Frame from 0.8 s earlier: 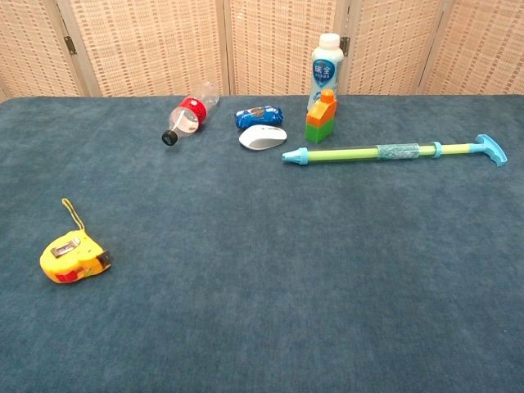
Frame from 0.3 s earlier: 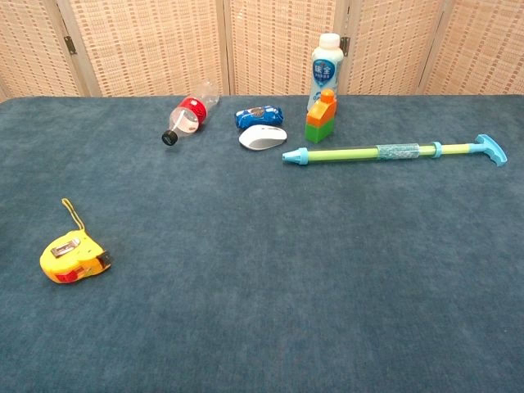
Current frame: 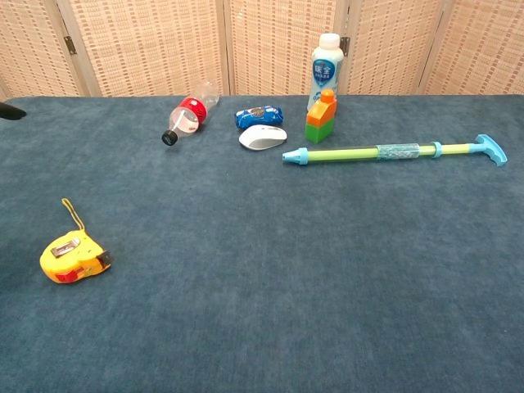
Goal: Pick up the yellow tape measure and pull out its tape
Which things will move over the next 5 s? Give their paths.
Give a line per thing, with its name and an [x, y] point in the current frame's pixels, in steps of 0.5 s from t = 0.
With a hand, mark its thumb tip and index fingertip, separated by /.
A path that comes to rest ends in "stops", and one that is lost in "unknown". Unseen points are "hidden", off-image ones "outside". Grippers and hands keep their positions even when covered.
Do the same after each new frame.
yellow tape measure: [74, 256] [74, 256] [74, 256] [71, 258] [67, 261] [71, 260] [71, 260] [97, 225] [139, 175] [205, 114] [246, 100]
left robot hand: [0, 180]/[25, 114] [42, 241]/[105, 179] [40, 265]/[104, 212] [30, 280]/[92, 233] [23, 282]/[81, 235] [39, 278]/[89, 236] [43, 282]/[93, 237] [74, 248]/[113, 203] [119, 198]/[151, 151] [187, 141]/[213, 87] [230, 127]/[255, 72]
right robot hand: outside outside outside outside outside outside outside outside outside [463, 74]/[438, 38] [353, 74]/[336, 52]

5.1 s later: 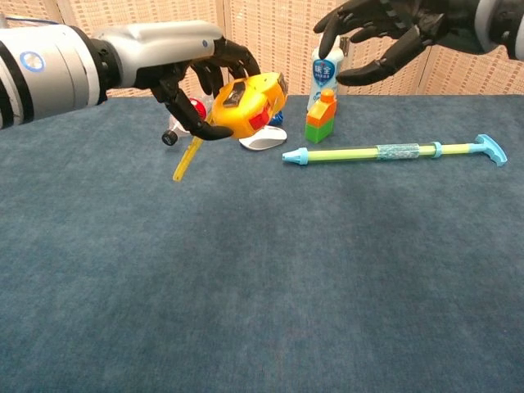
yellow tape measure: [248, 105] [243, 115] [242, 117] [241, 119] [239, 124] [237, 130] [233, 130] [219, 134] [188, 148] [162, 159] [151, 158]
left robot hand: [232, 132]/[257, 77] [228, 142]/[251, 88] [226, 144]/[248, 89] [225, 146]/[247, 92] [224, 150]/[246, 97] [223, 155]/[243, 103] [219, 155]/[240, 104] [205, 159]/[225, 108] [175, 172]/[194, 124] [150, 181]/[169, 136] [139, 181]/[158, 136]
right robot hand: [338, 78]/[322, 56] [290, 92]/[275, 74] [277, 102]/[267, 84] [277, 109]/[271, 91] [278, 113]/[278, 98] [277, 114]/[279, 101] [275, 111]/[280, 100] [281, 105]/[287, 95] [321, 87]/[327, 76] [375, 65]/[381, 55] [423, 53]/[428, 42]

